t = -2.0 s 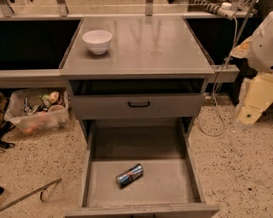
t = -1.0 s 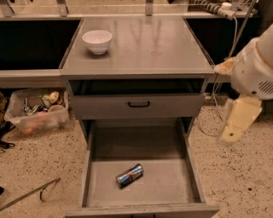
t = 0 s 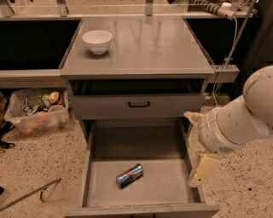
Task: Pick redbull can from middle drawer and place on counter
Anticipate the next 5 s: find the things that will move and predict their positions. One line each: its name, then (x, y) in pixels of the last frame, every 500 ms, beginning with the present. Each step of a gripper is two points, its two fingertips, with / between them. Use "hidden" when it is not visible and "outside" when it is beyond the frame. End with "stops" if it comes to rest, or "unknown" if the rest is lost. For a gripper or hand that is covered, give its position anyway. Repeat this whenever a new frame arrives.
robot gripper: (184, 114)/(192, 186) (174, 121)/(183, 189) (154, 134)/(164, 195) (145, 138)/(152, 195) (141, 137)/(149, 191) (135, 139)/(144, 188) (128, 148)/(138, 191) (125, 148)/(134, 189) (121, 148)/(129, 187) (124, 155)/(131, 195) (125, 160)/(130, 192)

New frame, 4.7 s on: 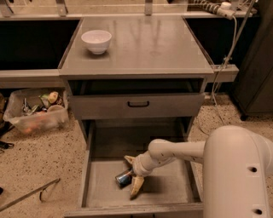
redbull can: (130, 175) (130, 176) (131, 176) (130, 165) (129, 151) (129, 149) (129, 148) (125, 125) (120, 99) (120, 78) (127, 69)
robot gripper: (125, 157)/(132, 198) (125, 162)/(129, 190) (126, 166)/(127, 182) (124, 157)/(126, 173) (123, 143)/(125, 159) (123, 141)/(125, 158) (122, 140)/(125, 156) (117, 115)/(121, 134) (112, 88)/(116, 109) (110, 67)/(116, 89) (118, 58)/(124, 79)

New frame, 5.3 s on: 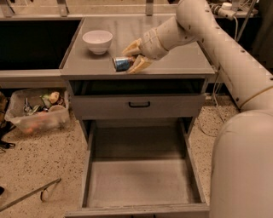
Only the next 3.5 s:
redbull can: (131, 63) (145, 43) (152, 42) (154, 48) (157, 55) (157, 55) (157, 54) (157, 57)
robot gripper: (122, 53)/(129, 72) (138, 33)/(141, 53) (145, 31)/(147, 51) (148, 37)/(149, 57) (150, 44)/(151, 63) (150, 44)/(151, 62) (151, 43)/(150, 61) (154, 29)/(154, 69)

